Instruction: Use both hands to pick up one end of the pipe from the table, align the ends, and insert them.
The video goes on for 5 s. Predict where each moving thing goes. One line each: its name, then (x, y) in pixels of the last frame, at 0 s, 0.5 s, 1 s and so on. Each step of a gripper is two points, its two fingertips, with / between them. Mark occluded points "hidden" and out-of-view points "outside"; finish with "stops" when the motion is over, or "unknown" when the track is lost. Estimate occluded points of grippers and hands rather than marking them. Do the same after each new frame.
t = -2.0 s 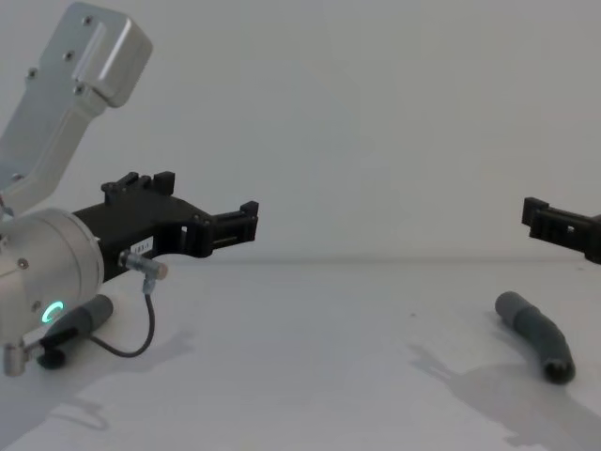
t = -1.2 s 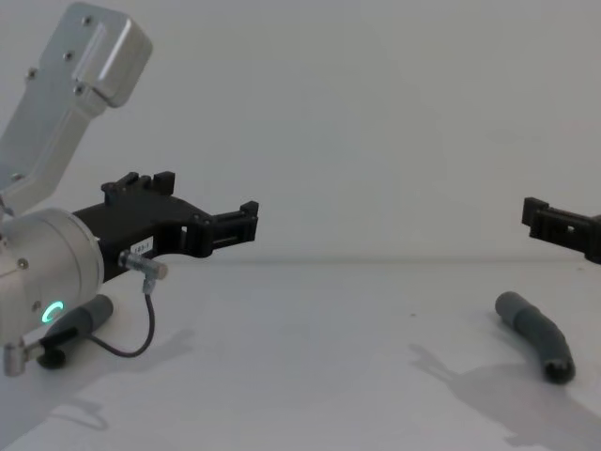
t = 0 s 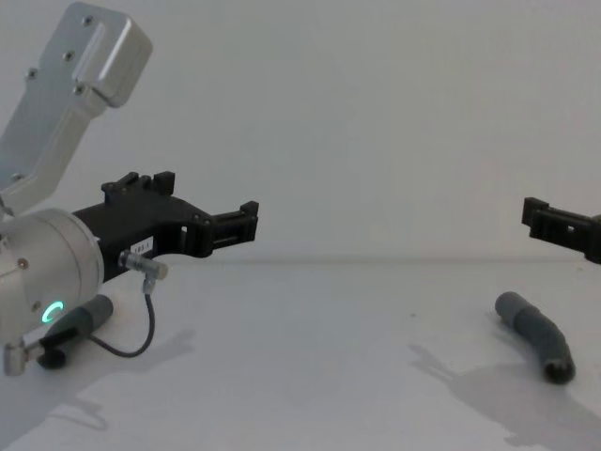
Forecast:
robot's right gripper: (526, 206)/outside (525, 206)/outside (512, 242)/(589, 226) (510, 260)/(584, 245) (506, 277)/(579, 261) (505, 291)/(576, 274) (501, 304)/(570, 288) (500, 316)/(568, 301) (495, 318)/(562, 303) (495, 319)/(562, 303) (498, 329)/(565, 312)

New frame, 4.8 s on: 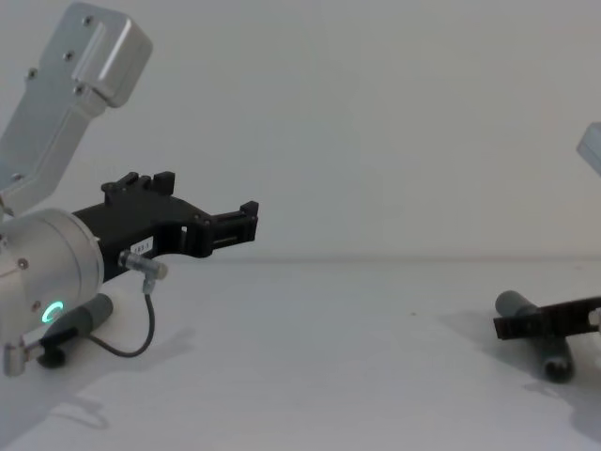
robot's left gripper: (172, 179)/(250, 210) (172, 179)/(250, 210) (166, 173)/(244, 204) (100, 181)/(179, 207) (32, 236)/(115, 253) (28, 262)/(108, 278) (46, 288)/(121, 307) (41, 298)/(114, 317) (45, 298)/(119, 311) (51, 308)/(125, 316) (55, 306)/(127, 321)

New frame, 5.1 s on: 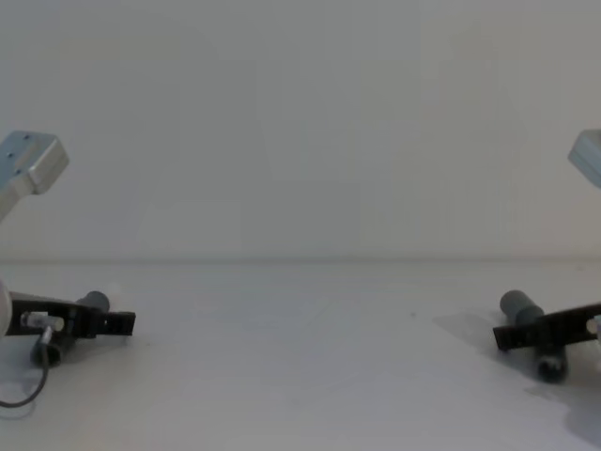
gray corrugated pipe with white connector: (72, 324) (73, 324) (74, 324) (75, 324) (82, 319) (110, 296) (146, 267) (176, 245) (195, 238) (230, 221) (264, 204)
gray corrugated pipe: (539, 334) (539, 334) (539, 334) (539, 334) (539, 334) (539, 333) (537, 333) (547, 335) (548, 332) (544, 290) (536, 237)
robot's left gripper: (55, 305)/(127, 321) (68, 307)/(114, 319) (78, 309)/(102, 315) (78, 309)/(102, 315) (81, 307)/(105, 314) (109, 280)/(132, 287) (147, 252)/(169, 259) (177, 229)/(199, 236) (200, 222)/(220, 231) (237, 206)/(255, 216) (281, 184)/(296, 197)
robot's right gripper: (497, 336)/(565, 317) (497, 336)/(565, 317) (497, 336)/(565, 317) (497, 336)/(565, 317) (497, 336)/(565, 317) (497, 334)/(565, 315) (501, 329)/(558, 312) (519, 323)/(543, 315) (523, 320)/(540, 314) (515, 287)/(531, 279) (504, 229)/(516, 219)

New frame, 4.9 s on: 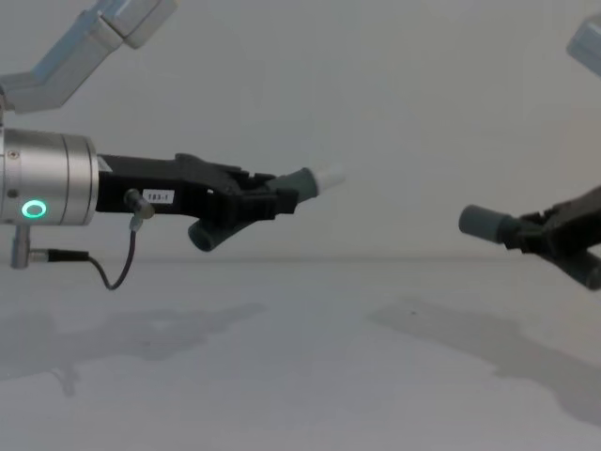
gray corrugated pipe with white connector: (261, 203) (278, 206) (287, 213) (290, 217) (293, 216) (297, 219) (297, 221) (297, 223) (297, 225) (294, 226) (292, 227)
gray corrugated pipe: (535, 241) (537, 224) (536, 219) (529, 220) (515, 218) (506, 215) (502, 214) (498, 213) (495, 210) (492, 204) (491, 203)
robot's left gripper: (274, 187)/(289, 199) (300, 185)/(313, 202) (307, 199)/(317, 219) (311, 203)/(320, 225) (314, 200)/(323, 223) (319, 203)/(328, 227) (321, 208)/(330, 232) (321, 208)/(330, 233) (319, 207)/(329, 232) (317, 209)/(326, 234) (314, 211)/(323, 236)
robot's right gripper: (506, 237)/(519, 227) (502, 219)/(512, 205) (508, 220)/(514, 204) (504, 226)/(507, 208) (484, 223)/(486, 203) (474, 221)/(476, 201) (469, 217)/(471, 197) (461, 218)/(462, 198) (455, 217)/(456, 197) (452, 209)/(454, 190) (453, 209)/(454, 190)

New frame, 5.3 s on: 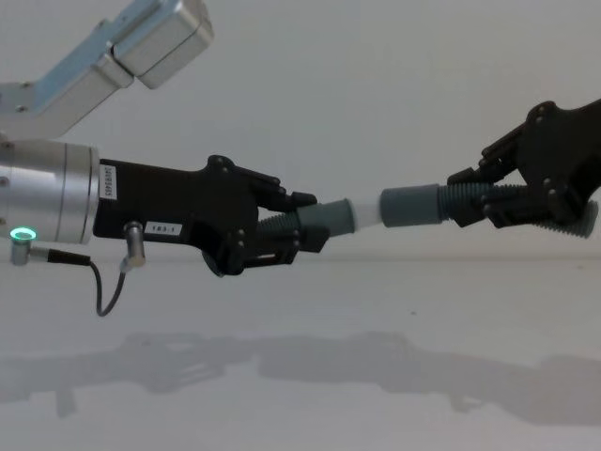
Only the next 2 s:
gray corrugated pipe: (489, 204) (482, 201) stops
robot's right gripper: (449, 211)/(450, 191) (440, 209)/(440, 189) (436, 205)/(436, 186) stops

